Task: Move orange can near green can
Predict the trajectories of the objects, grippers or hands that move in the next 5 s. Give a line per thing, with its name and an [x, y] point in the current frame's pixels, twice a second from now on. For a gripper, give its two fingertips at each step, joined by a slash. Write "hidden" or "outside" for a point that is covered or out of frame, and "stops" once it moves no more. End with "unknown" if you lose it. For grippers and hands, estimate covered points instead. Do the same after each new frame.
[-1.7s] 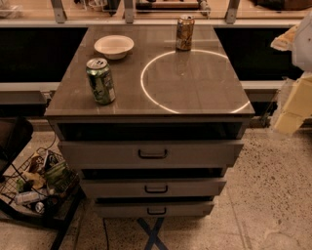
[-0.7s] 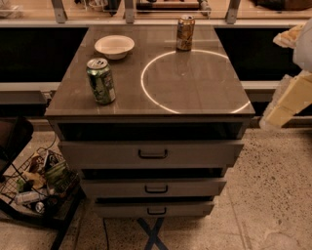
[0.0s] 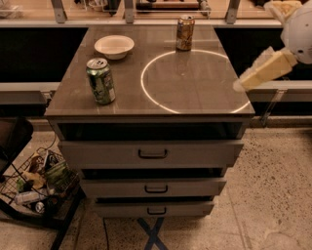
robot gripper: [236, 87]/[266, 6] [214, 59]/[254, 1] [200, 42]/[243, 0] [190, 32]/[232, 0] [179, 21]/[220, 0] [175, 17]/[213, 0] [175, 18]/[207, 1] [175, 21]/[204, 3] [172, 22]/[203, 4] [170, 25]/[204, 7] [169, 27]/[206, 9]

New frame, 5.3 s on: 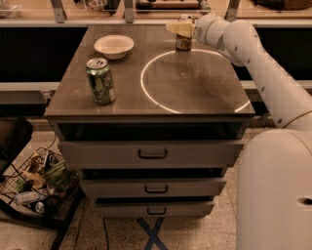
orange can: [185, 33] [185, 33] [185, 33] [182, 33] [178, 34] [176, 34] [174, 33] [177, 21] [183, 21] [189, 20] [191, 26]
robot gripper: [167, 27]/[206, 10] [165, 27]/[205, 12] [162, 29]/[202, 15] [166, 27]/[190, 17] [169, 25]/[185, 18] [168, 25]/[183, 18] [165, 24]/[180, 18] [168, 12]/[184, 4] [174, 11]/[191, 3] [180, 11]/[199, 2] [182, 18]/[201, 7]

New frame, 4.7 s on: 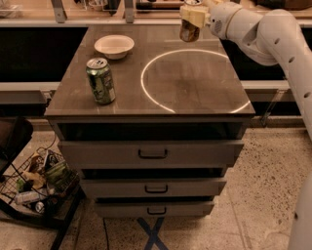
orange can: [191, 20] [191, 29] [191, 37] [189, 46] [183, 55] [177, 64] [167, 69] [157, 73] [149, 82] stops
robot gripper: [182, 11]/[201, 1] [182, 21]/[201, 10] [181, 31]/[200, 18] [179, 40]/[197, 26] [173, 50]/[189, 34] [166, 60]/[182, 42] [156, 65]/[171, 46] [146, 69]/[160, 50] [139, 75]/[152, 59] [138, 75]/[151, 58] [136, 75]/[150, 58]

